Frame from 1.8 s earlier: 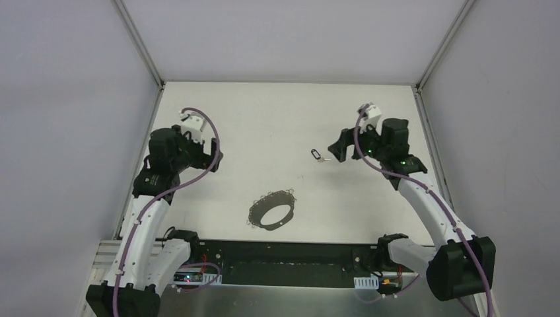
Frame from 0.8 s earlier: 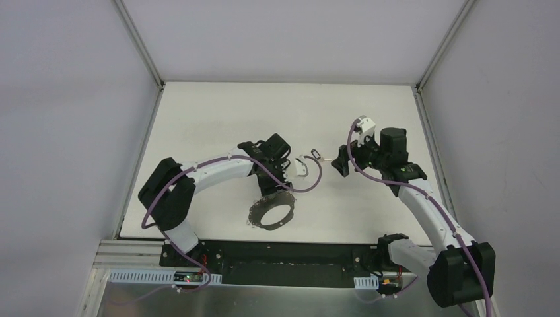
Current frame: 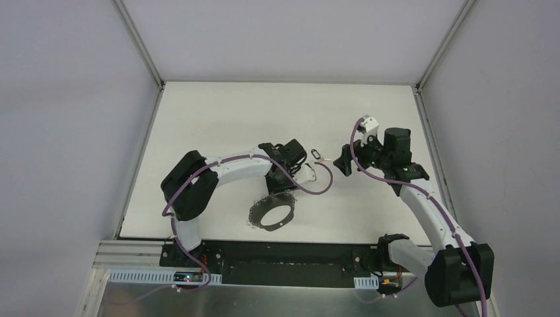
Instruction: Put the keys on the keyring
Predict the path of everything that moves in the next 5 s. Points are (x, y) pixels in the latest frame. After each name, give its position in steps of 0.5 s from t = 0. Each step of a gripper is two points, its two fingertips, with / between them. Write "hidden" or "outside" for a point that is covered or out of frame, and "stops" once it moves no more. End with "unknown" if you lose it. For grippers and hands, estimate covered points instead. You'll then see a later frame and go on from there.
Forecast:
robot's left gripper: (274, 186)/(276, 194) (276, 189)/(279, 197) (284, 191)/(287, 198) (292, 194)/(294, 203) (294, 197)/(294, 200) (291, 180)/(291, 180) (285, 189)/(287, 191) (287, 198)/(290, 201) (288, 195)/(291, 197) (279, 189)/(281, 194) (278, 196)/(277, 202)

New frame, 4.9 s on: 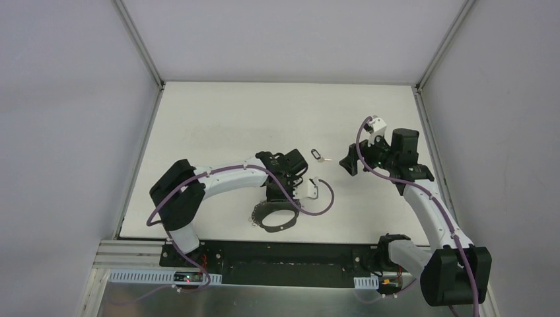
metal ring plate with small keyrings: (276, 214) (278, 211) (283, 202) (284, 188) (283, 185) stops
robot's left gripper: (277, 197)/(277, 203) (281, 195)/(280, 199) (285, 186)/(285, 186) (287, 176)/(288, 179) (305, 170)/(305, 174) (304, 174)/(304, 178) (301, 175)/(301, 176) (303, 172)/(303, 172) (306, 159)/(307, 163) (303, 163)/(303, 170) (301, 166)/(301, 168)

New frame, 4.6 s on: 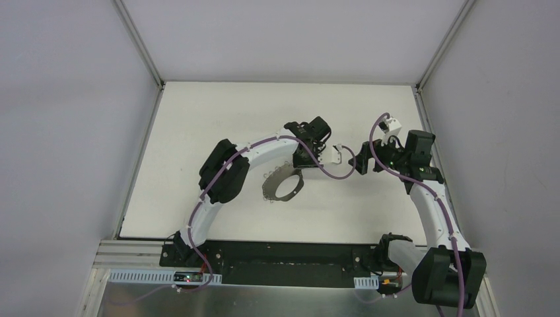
metal ring plate with small keyrings: (283, 183) (283, 181) (281, 181) (292, 180) (296, 187) (298, 191) (305, 190) (304, 185) (300, 182) (299, 179) (298, 178)
robot's left gripper: (302, 164)/(302, 169) (301, 168)/(301, 168) (295, 169)/(295, 169) (297, 165)/(297, 165) (300, 170)/(300, 170) (305, 171)/(305, 171) (306, 171)/(306, 171) (305, 170)/(305, 170) (301, 156)/(303, 160) stops
robot's right gripper: (349, 160)/(367, 153) (349, 161)/(368, 153) (348, 154)/(366, 147) (336, 145)/(347, 136) (310, 163)/(312, 156) (306, 167)/(307, 162) (306, 170)/(307, 165) (305, 170)/(305, 170) (304, 160)/(304, 160) (303, 155)/(303, 155) (303, 154)/(303, 154)

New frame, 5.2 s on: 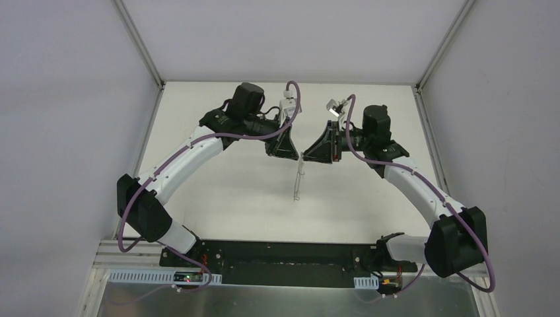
robot's left gripper: (300, 157)/(300, 157) (294, 167)/(294, 167) (297, 168)/(297, 168) (298, 167)/(298, 167) (293, 154)/(294, 158) (299, 150)/(300, 154) (301, 154)/(302, 156) (303, 157)/(303, 158) (300, 162)/(300, 162) stops
robot's right gripper: (303, 157)/(304, 154) (302, 167)/(303, 159) (300, 167)/(300, 162) (298, 166)/(298, 166) (301, 157)/(301, 157) (301, 158)/(301, 158) (302, 157)/(302, 157) (302, 157)/(302, 157) (304, 158)/(305, 155) (304, 168)/(305, 161) (302, 170)/(303, 166)

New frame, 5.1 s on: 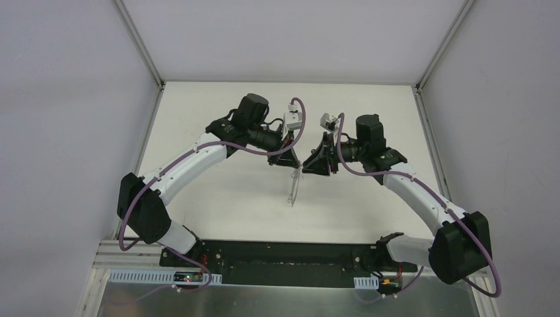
metal ring plate with small keyrings: (294, 187) (297, 189) (301, 187) (314, 184) (338, 178) (339, 178) (336, 184) stops
key with black tag: (319, 157) (319, 157) (319, 157) (319, 157) (319, 157) (319, 157) (319, 157) (319, 157) (321, 158) (316, 155) (309, 149)
robot's left gripper: (301, 165)/(301, 165) (301, 167)/(301, 167) (301, 168)/(301, 168) (305, 154)/(306, 158) (305, 147)/(317, 153) (319, 146)/(329, 151) (317, 151)/(323, 154) (321, 155)/(325, 158) (322, 157)/(323, 157) (317, 161)/(317, 161) (314, 147)/(314, 147)
robot's right gripper: (302, 170)/(302, 165) (301, 168)/(302, 167) (301, 168)/(301, 168) (323, 162)/(323, 162) (343, 164)/(343, 164) (346, 163)/(346, 163) (346, 165)/(346, 165) stops

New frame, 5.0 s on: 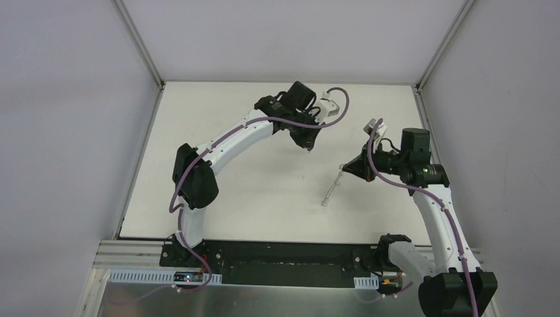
key with black tag: (309, 149) (293, 174) stops
robot's left gripper: (313, 148)/(313, 148) (296, 176)/(296, 176) (297, 177)/(297, 177) (296, 180)/(296, 180) (296, 180)/(297, 181) (296, 180)/(297, 181) (296, 178)/(297, 180) (296, 178)/(297, 179) (296, 178)/(297, 179) (297, 179)/(297, 179) (296, 175)/(296, 175)

